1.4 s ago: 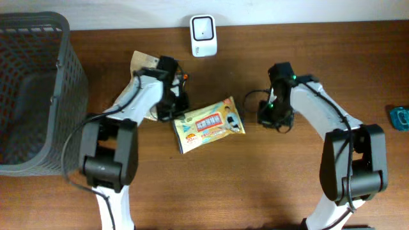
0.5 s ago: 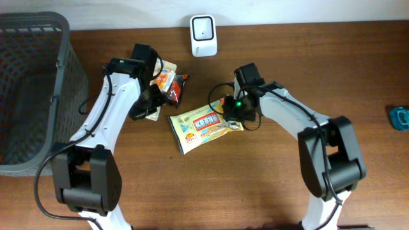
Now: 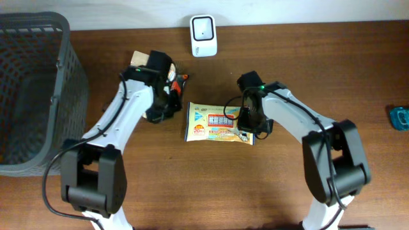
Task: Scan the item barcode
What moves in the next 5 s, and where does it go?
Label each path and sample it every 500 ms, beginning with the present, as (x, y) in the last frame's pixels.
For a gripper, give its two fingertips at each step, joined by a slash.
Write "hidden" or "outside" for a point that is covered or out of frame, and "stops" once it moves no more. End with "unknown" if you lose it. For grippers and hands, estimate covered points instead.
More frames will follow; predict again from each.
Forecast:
yellow wipes pack: (220, 123) (220, 124) (219, 124) (219, 124) (219, 124) (218, 122) (214, 114) (213, 85) (221, 75) (236, 115) (233, 128)
robot's left gripper: (173, 115)/(173, 115) (195, 111)/(195, 111) (174, 126)/(174, 126) (143, 107)/(171, 97) (129, 109)/(157, 96) stops
robot's right gripper: (251, 130)/(251, 130) (235, 117)/(235, 117) (246, 130)/(246, 130) (220, 114)/(245, 102) (224, 132)/(232, 108) (220, 133)/(222, 107) (217, 128)/(218, 115) (211, 93)/(212, 93) (218, 63)/(218, 63) (228, 111)/(229, 111) (231, 104)/(241, 105)

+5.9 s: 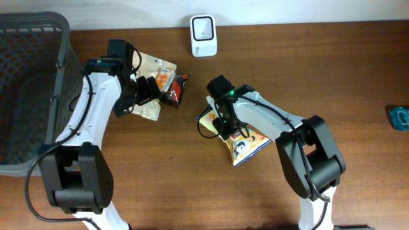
yellow wipes pack: (235, 132) (236, 119) (243, 87) (227, 93) (232, 76) (225, 40) (212, 45) (209, 57) (207, 44) (205, 34) (265, 34)
robot's right gripper: (224, 133)/(235, 126) (229, 118)/(230, 117) (233, 85)/(233, 85) (211, 95)/(211, 95) (228, 77)/(229, 77) (226, 30)/(227, 30) (210, 43)/(211, 43) (213, 50)/(213, 50) (215, 18)/(215, 18) (206, 31)/(206, 31) (234, 22)/(234, 22)

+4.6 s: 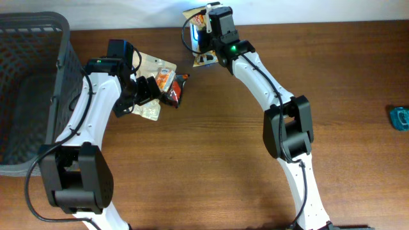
yellow wipes pack: (205, 37) (274, 34) (363, 57) (378, 65) (392, 73) (396, 75) stops
robot's left gripper: (129, 110)/(156, 96) (129, 110)/(156, 96) (129, 110)/(156, 96) (129, 110)/(156, 96) (129, 110)/(156, 96) (129, 110)/(156, 96) (129, 110)/(156, 96) (145, 110)/(171, 99) (158, 95)/(187, 96) (158, 70)/(180, 70) (155, 77)/(167, 78)
robot's right gripper: (207, 31)/(207, 31) (254, 17)/(255, 17) outside outside (395, 63)/outside (357, 41)/(381, 65) (358, 67)/(387, 93) (351, 84)/(380, 110) stops

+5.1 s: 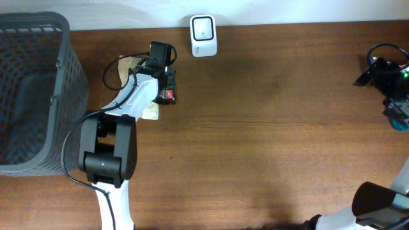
small orange tissue pack: hidden hidden (192, 75) (247, 124) (230, 120) (224, 119) (225, 119) (226, 119) hidden hidden hidden
robot's left gripper: (154, 78)/(163, 79) (158, 79)/(159, 79) (192, 76)/(192, 76) (247, 122)/(247, 122) (229, 120)/(238, 121) (218, 105)/(218, 105) (196, 104)/(203, 104) (216, 122)/(222, 122) (205, 109)/(205, 109) (175, 92)/(175, 92) (202, 113)/(204, 114)

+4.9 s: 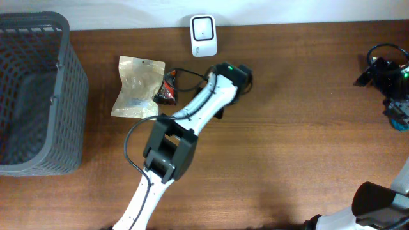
small orange tissue pack: hidden hidden (204, 112) (204, 112) (235, 117) (257, 120) (257, 120) (257, 119) (257, 121) (274, 118) (296, 120)
robot's left gripper: (194, 110)/(195, 110) (222, 129)/(223, 129) (174, 85)/(187, 85) (189, 101)/(189, 101) (218, 118)/(218, 118) (238, 120)/(238, 120) (163, 88)/(191, 83) (156, 87)/(185, 82) stops
robot's right gripper: (351, 84)/(380, 110) (351, 84)/(380, 110) (351, 84)/(380, 110) (351, 84)/(380, 110) (349, 86)/(379, 112) (302, 100)/(334, 115) (274, 97)/(299, 97) (262, 113)/(275, 112) (256, 118)/(267, 117) (280, 113)/(281, 113) (300, 117)/(300, 117)

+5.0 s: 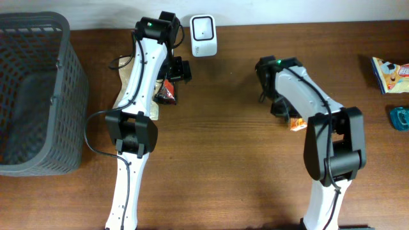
small orange tissue pack: (296, 120) (263, 129) (282, 121) (267, 125) (259, 128) (260, 127) (261, 127) (237, 121) (222, 127) (231, 128) (234, 130)
robot's right gripper: (300, 117)/(300, 117) (265, 125)/(267, 125) (291, 118)/(292, 118) (271, 124)/(275, 124) (247, 121)/(258, 122) (242, 128)/(259, 124) (255, 130)/(257, 130) (242, 122)/(242, 122) (212, 129)/(212, 129) (244, 130)/(247, 132) (261, 131)/(268, 134)

